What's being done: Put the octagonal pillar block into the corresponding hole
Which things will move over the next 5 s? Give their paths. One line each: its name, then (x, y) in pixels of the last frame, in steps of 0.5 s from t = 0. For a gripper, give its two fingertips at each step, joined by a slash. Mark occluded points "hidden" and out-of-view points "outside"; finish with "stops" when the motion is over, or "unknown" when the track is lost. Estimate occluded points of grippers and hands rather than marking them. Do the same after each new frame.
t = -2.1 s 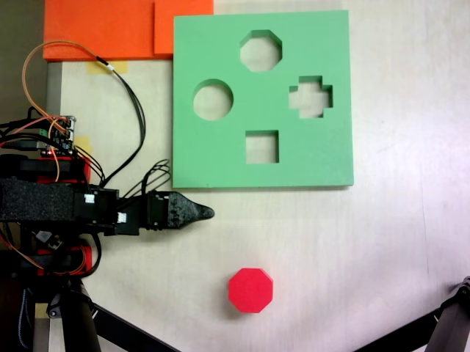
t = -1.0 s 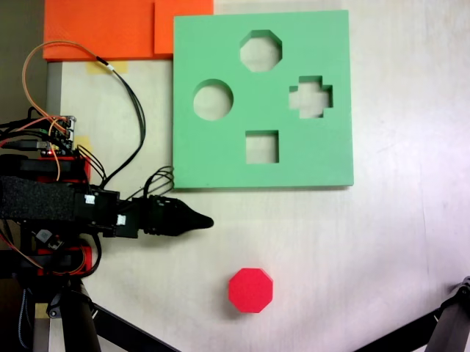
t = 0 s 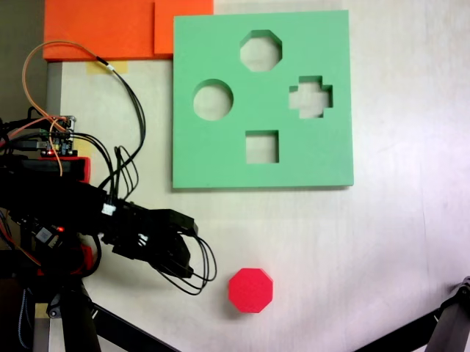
red octagonal pillar block: (251, 290) (251, 290) (251, 290) (251, 290) (256, 287) (255, 282) (251, 238) (243, 133) (223, 74) (247, 52) (258, 45)
gripper: (207, 265)/(186, 236) (256, 306)/(202, 238) (280, 322)/(229, 254) (281, 322)/(232, 256) (267, 303)/(235, 260) (257, 300)/(227, 259) (271, 262)/(234, 224) (272, 132)/(222, 115) (251, 75)/(201, 69) (276, 51)/(228, 43) (283, 44)/(236, 36)

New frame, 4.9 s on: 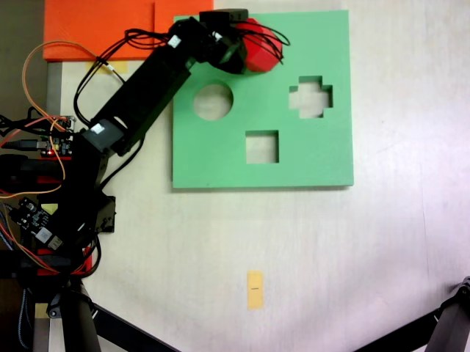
gripper: (284, 45)/(237, 36) (282, 41)/(235, 34) (284, 42)/(238, 35) (295, 47)/(250, 38) (296, 48)/(251, 38) (293, 44)/(246, 36) (292, 44)/(245, 38) (298, 44)/(252, 38) (315, 38)/(237, 28) (288, 114)/(208, 104) (253, 218)/(205, 206)

